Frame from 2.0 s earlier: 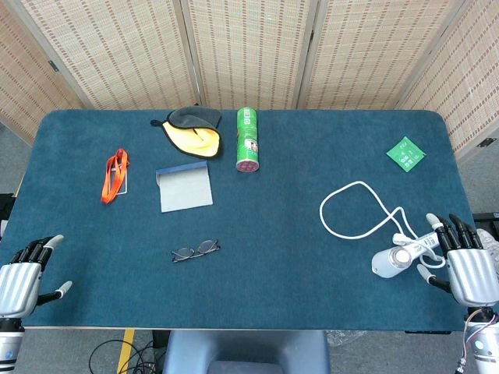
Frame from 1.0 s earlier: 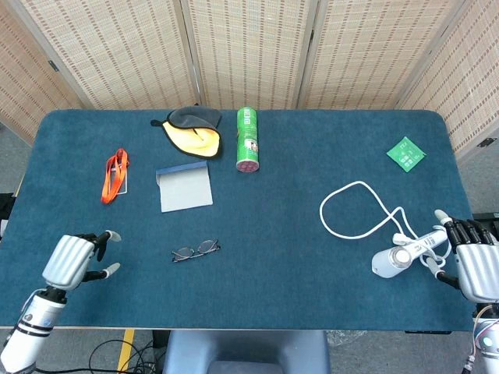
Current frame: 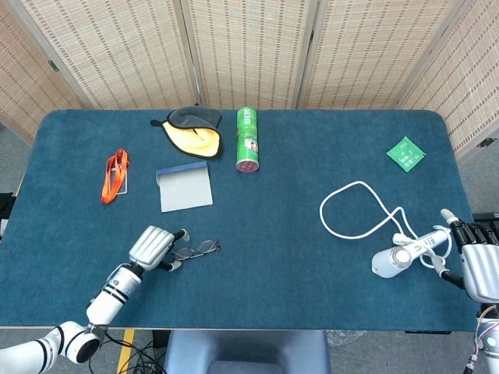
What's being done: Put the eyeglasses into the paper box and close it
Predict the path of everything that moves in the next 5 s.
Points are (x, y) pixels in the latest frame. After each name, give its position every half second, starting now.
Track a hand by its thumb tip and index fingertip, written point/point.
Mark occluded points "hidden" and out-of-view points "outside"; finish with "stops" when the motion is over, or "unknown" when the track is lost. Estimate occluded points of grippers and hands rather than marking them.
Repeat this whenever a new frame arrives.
thin-framed eyeglasses: (196, 251) (195, 250) (193, 250) (193, 250) (193, 251) (191, 246) (188, 227) (183, 200) (183, 191) stops
left robot hand: (180, 263)/(187, 238) (181, 257)/(186, 235) (186, 256)/(190, 239) (193, 255)/(195, 247) (192, 254)/(191, 250) (190, 248)/(188, 244) (185, 229)/(183, 223) (178, 206)/(176, 198) (179, 196)/(177, 188) (183, 196)/(180, 169) (184, 194)/(182, 157)
right robot hand: (434, 257)/(443, 210) (436, 257)/(446, 211) (437, 259)/(447, 213) (440, 262)/(450, 216) (441, 263)/(453, 217) (444, 263)/(455, 217) (446, 264)/(458, 218) (447, 265)/(460, 219) (450, 265)/(464, 219) (451, 266)/(465, 220) (454, 264)/(466, 220)

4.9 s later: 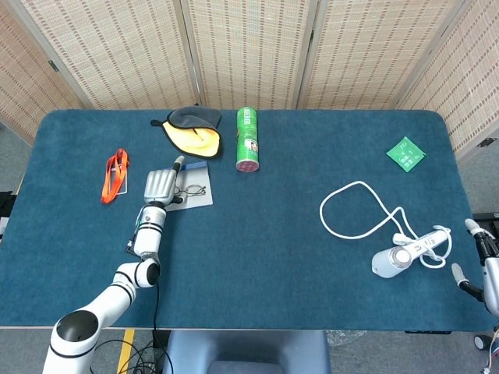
thin-framed eyeglasses: (184, 191) (185, 188) (186, 188) (186, 188) (191, 200) (192, 209) (192, 210) (192, 210) (194, 207) (198, 200) (199, 199)
blue paper box with grey-lined flap: (185, 186) (185, 186) (185, 186) (185, 186) (191, 198) (192, 207) stops
left robot hand: (186, 196)/(182, 157) (180, 189)/(182, 157) (179, 183)/(177, 159) (184, 179)/(180, 162) (202, 185)/(200, 172) (202, 199)/(206, 185) (189, 211)/(197, 187) (182, 218)/(193, 187) (189, 211)/(201, 181) (196, 204)/(206, 173) (196, 203)/(206, 168)
right robot hand: (454, 264)/(467, 221) (456, 262)/(465, 220) (458, 263)/(467, 221) (461, 264)/(470, 223) (460, 265)/(470, 224) (456, 263)/(466, 222) (452, 262)/(460, 221) (450, 263)/(457, 221) (454, 265)/(462, 223) (457, 266)/(466, 224) (459, 266)/(469, 224)

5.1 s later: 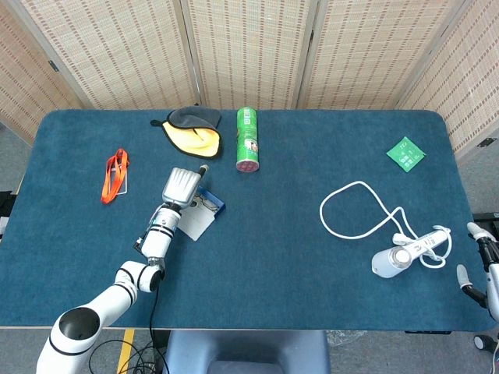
thin-framed eyeglasses: (200, 199) (200, 198) (200, 198) (200, 198) (200, 198) (201, 197) (202, 195) (204, 192) (204, 192) (202, 196) (188, 211)
blue paper box with grey-lined flap: (192, 207) (192, 207) (192, 207) (192, 207) (192, 207) (192, 207) (196, 204) (199, 198) (202, 194) (198, 199) (184, 213)
left robot hand: (196, 203)/(206, 167) (192, 206)/(202, 166) (179, 226)/(190, 188) (183, 235)/(193, 200) (184, 235)/(193, 200) (185, 234)/(195, 199) (188, 230)/(194, 198) (194, 219)/(196, 191) (195, 208)/(196, 193) (190, 212)/(191, 202) (174, 225)/(176, 214)
right robot hand: (460, 266)/(469, 224) (456, 266)/(465, 224) (450, 264)/(458, 222) (449, 264)/(457, 222) (451, 264)/(459, 223) (453, 266)/(461, 224) (454, 266)/(463, 224) (455, 266)/(464, 224) (456, 266)/(465, 224) (454, 265)/(462, 223) (446, 264)/(453, 222)

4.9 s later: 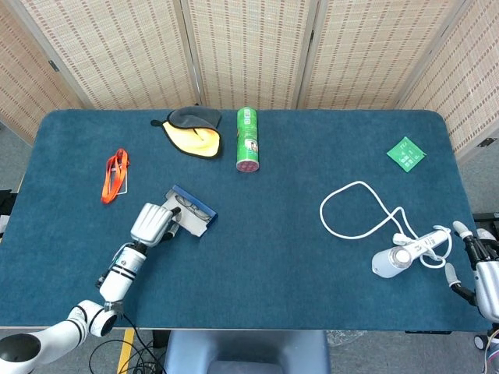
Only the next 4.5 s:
thin-framed eyeglasses: (193, 208) (176, 221) hidden hidden hidden hidden hidden hidden hidden hidden
blue paper box with grey-lined flap: (188, 210) (175, 221) (178, 218) (176, 216) (176, 215) (176, 215) (177, 215) (179, 214) stops
left robot hand: (178, 223)/(179, 213) (166, 229)/(168, 216) (174, 219)/(180, 204) (172, 215)/(181, 193) (167, 217)/(175, 189) (161, 222)/(169, 192) (168, 224)/(176, 198) (172, 224)/(180, 194) (147, 227)/(147, 189) (113, 230)/(102, 190)
right robot hand: (448, 264)/(455, 222) (442, 262)/(448, 221) (444, 264)/(451, 223) (447, 266)/(454, 224) (449, 265)/(456, 224) (448, 264)/(456, 223) (450, 265)/(458, 224) (450, 264)/(458, 222) (444, 260)/(449, 218) (437, 256)/(438, 215)

